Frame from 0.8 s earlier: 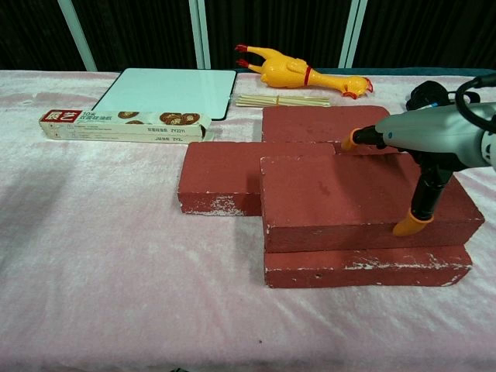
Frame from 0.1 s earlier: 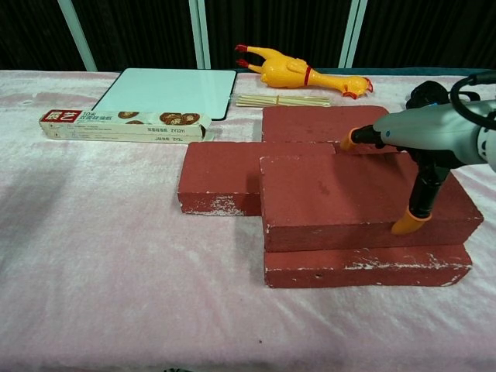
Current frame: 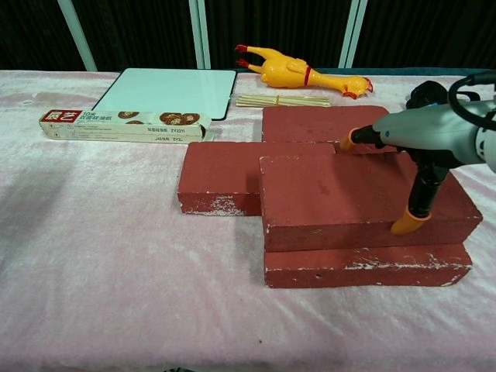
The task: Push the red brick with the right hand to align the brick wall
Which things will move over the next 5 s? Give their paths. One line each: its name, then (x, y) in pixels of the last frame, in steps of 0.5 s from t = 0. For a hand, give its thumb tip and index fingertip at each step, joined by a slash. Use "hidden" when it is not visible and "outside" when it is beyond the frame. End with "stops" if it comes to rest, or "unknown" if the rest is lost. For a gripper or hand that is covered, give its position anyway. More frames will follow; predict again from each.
red brick: (364, 200) (366, 198) (354, 189) (374, 150) (439, 123) (445, 137) (446, 145) (443, 153) (438, 154) (433, 156) (429, 159)
right robot hand: (394, 230)/(343, 146) (391, 232)/(341, 150) (377, 225)/(334, 143) (395, 184)/(356, 103) (472, 154)/(429, 79) (479, 166)/(432, 96) (482, 173)/(432, 105) (480, 181)/(429, 113) (472, 181)/(423, 115) (466, 182)/(418, 117) (460, 185)/(413, 120)

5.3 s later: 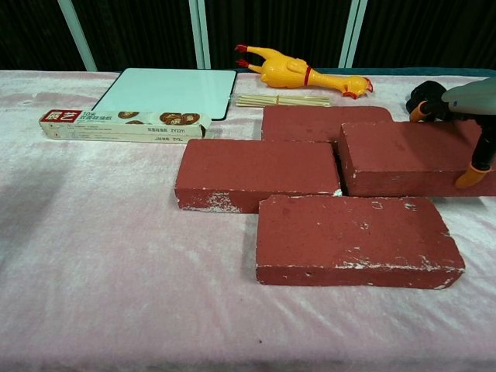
red brick: (428, 158) (422, 162) (421, 164) (422, 165) (424, 168) (423, 169) (418, 172) (418, 179) stops
right robot hand: (458, 184)/(412, 119) (451, 188)/(405, 123) (449, 191)/(404, 126) (450, 192)/(405, 127) (453, 194)/(407, 130) (450, 195)/(405, 131) (444, 194)/(401, 130) (443, 194)/(398, 128) (457, 180)/(414, 114) (494, 171)/(454, 106) outside

